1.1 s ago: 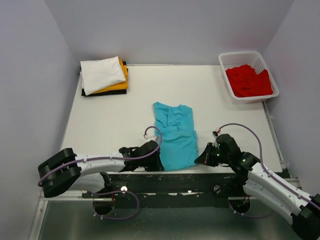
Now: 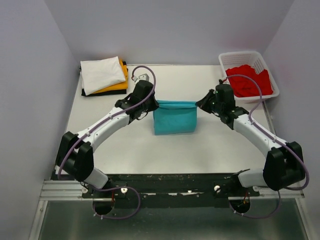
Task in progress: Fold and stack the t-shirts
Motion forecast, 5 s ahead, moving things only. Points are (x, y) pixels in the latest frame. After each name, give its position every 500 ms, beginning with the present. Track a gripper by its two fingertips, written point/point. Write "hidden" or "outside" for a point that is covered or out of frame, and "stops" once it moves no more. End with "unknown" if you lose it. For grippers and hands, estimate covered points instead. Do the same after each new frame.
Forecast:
turquoise t-shirt: (175, 118) (173, 112) (173, 112) (173, 112) (175, 123) (174, 136) (175, 136) (177, 133) (163, 110) (139, 80) (125, 65)
robot's left gripper: (156, 104)/(157, 104) (156, 96)/(156, 96) (148, 91)/(163, 85) (163, 114)/(175, 109) (161, 129)/(174, 124) (152, 137)/(168, 134) (148, 134)/(162, 130) (166, 135)/(166, 135) (155, 101)/(156, 101) (134, 72)/(134, 72) (119, 60)/(120, 60)
robot's right gripper: (197, 103)/(198, 103) (191, 95)/(192, 96) (180, 88)/(192, 93) (176, 107)/(182, 112) (179, 120)/(186, 125) (184, 124)/(195, 129) (191, 125)/(204, 129) (192, 126)/(205, 131) (198, 124)/(212, 129) (202, 124)/(217, 130) (203, 126)/(218, 131)

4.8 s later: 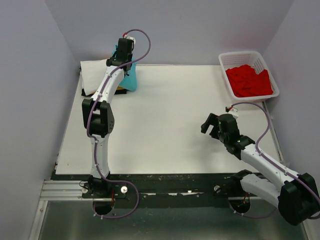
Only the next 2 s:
turquoise t-shirt: (125, 71) (126, 59) (113, 64) (109, 68) (105, 71)
robot's left gripper: (120, 65)/(121, 65) (116, 51)/(116, 51) (105, 56)/(105, 56) (99, 59)/(100, 59) (85, 58)/(102, 55)

